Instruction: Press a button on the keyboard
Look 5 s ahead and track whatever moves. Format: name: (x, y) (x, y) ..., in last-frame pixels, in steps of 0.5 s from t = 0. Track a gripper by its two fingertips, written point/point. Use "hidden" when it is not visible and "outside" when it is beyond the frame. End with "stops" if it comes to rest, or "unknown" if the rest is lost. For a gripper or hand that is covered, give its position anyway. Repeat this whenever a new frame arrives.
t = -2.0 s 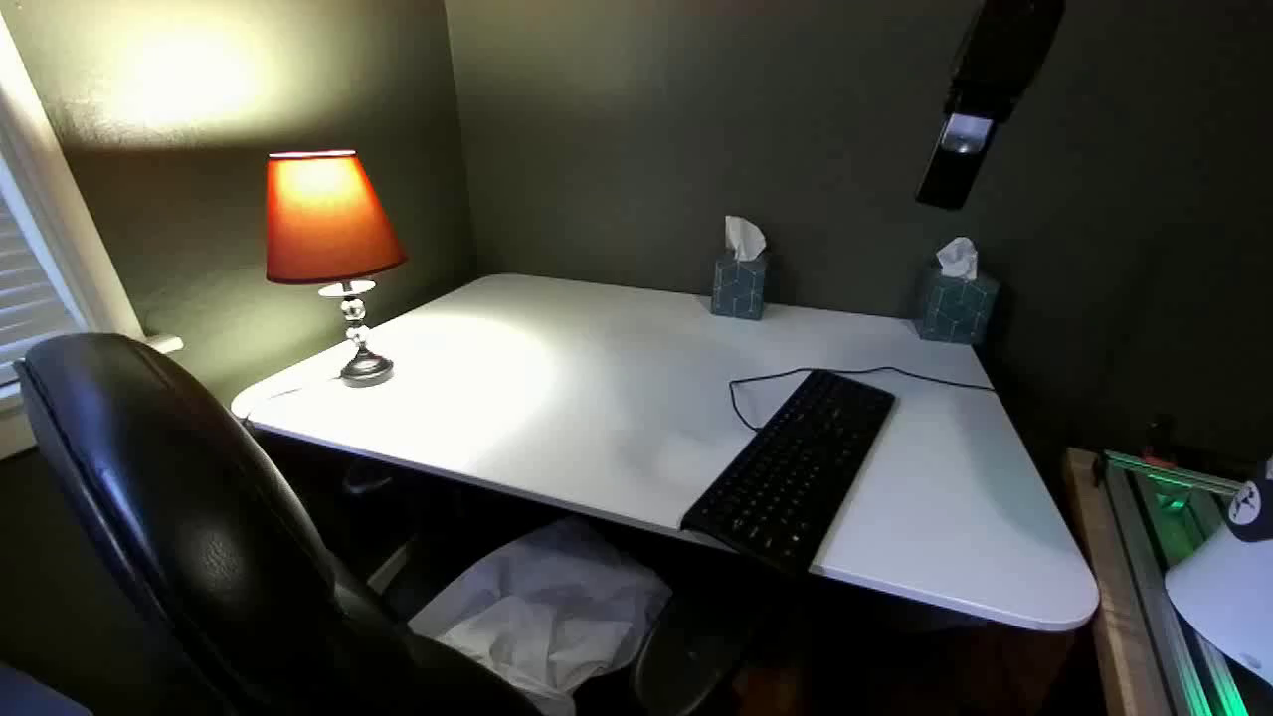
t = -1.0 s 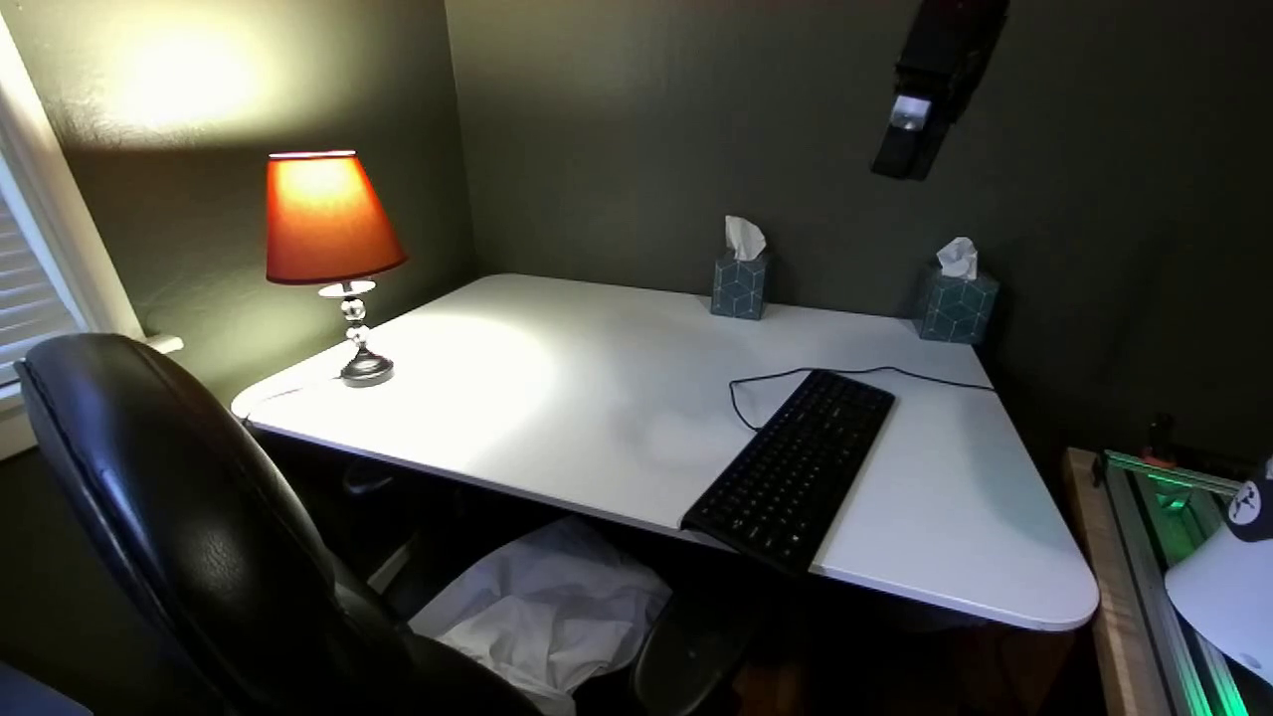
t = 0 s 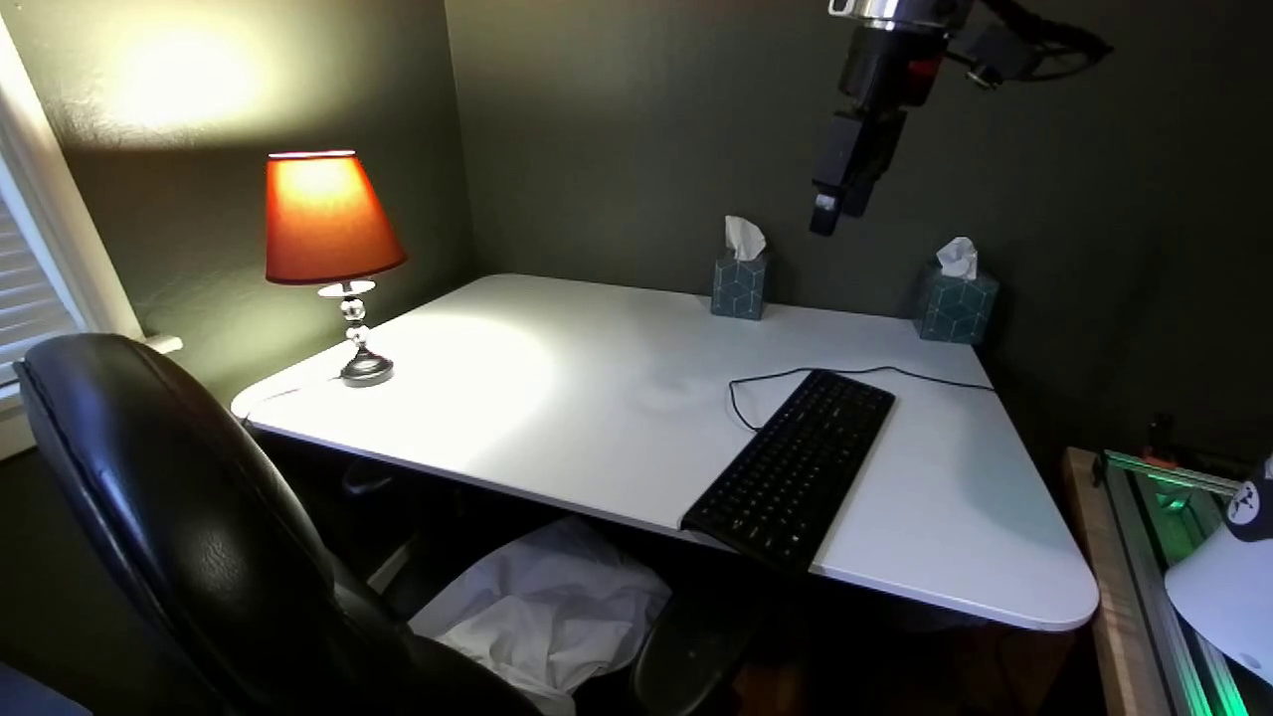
gripper: (849, 217)/(821, 235) (858, 281)/(826, 301) (857, 297)/(825, 316) (844, 304)/(814, 326) (822, 336)/(803, 357) (809, 366)/(805, 372) (807, 382)/(806, 382) (805, 391)/(805, 392) (802, 399)/(802, 400) stops

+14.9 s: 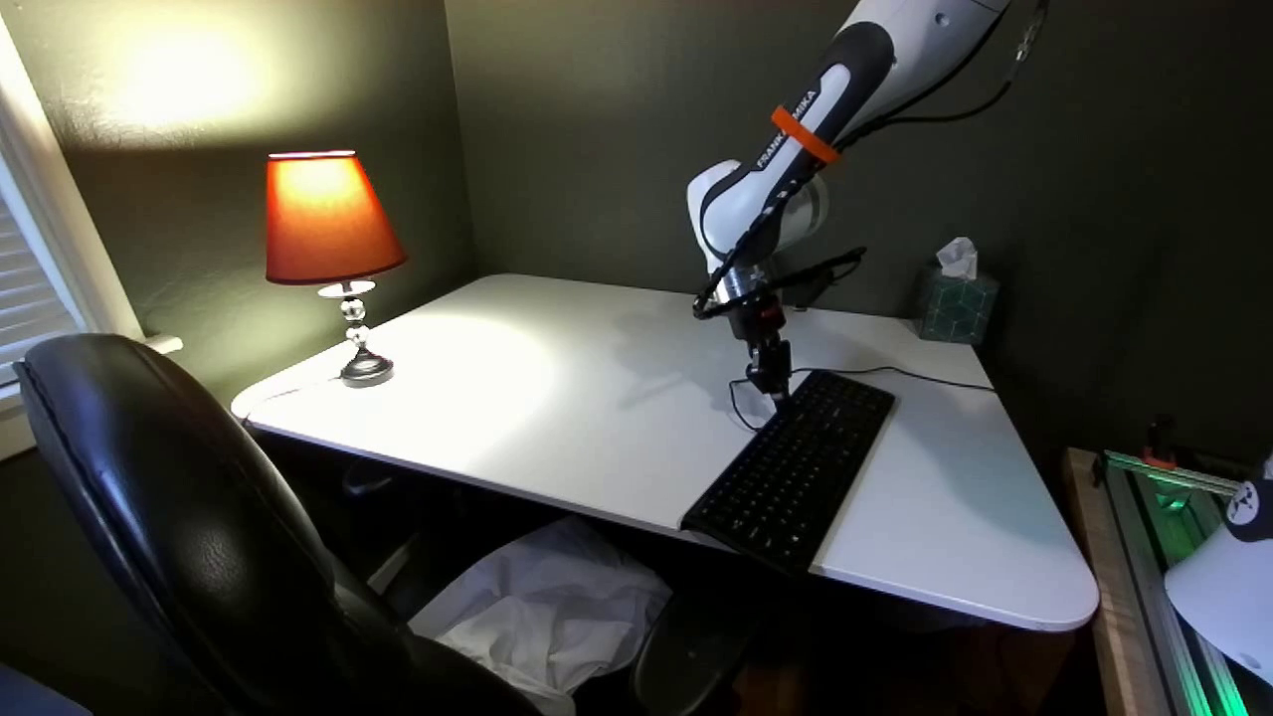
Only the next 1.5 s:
gripper: (786, 411)/(786, 411) (786, 395)/(782, 401) (792, 370)/(779, 389) (788, 354)/(771, 376)

